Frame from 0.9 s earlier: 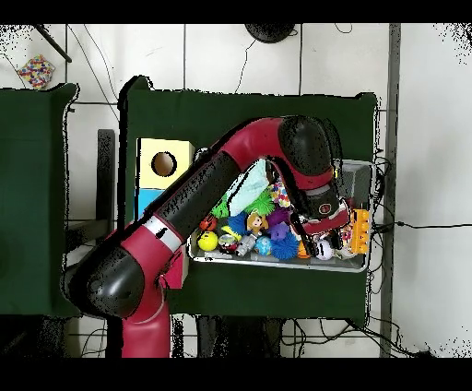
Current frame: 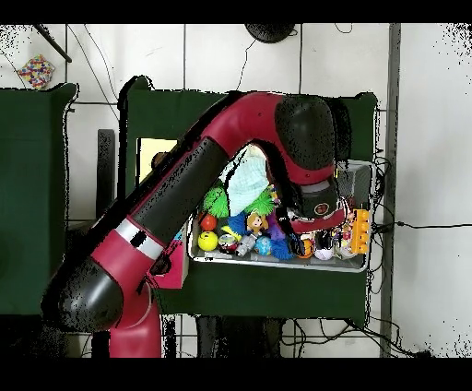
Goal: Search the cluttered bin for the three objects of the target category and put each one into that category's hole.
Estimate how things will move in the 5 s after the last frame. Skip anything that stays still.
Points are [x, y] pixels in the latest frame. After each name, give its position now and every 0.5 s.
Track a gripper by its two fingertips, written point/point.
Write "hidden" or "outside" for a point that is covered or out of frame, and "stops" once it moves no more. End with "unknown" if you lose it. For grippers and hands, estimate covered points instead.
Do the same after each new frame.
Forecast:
gripper: [306, 249]/[326, 244] [300, 240]/[319, 235] [300, 215]/[318, 208] [298, 206]/[316, 199] [299, 185]/[317, 179] [304, 157]/[323, 151] [304, 151]/[322, 145] [303, 150]/[321, 144] [301, 148]/[319, 142] [297, 147]/[314, 141] [294, 147]/[311, 141]

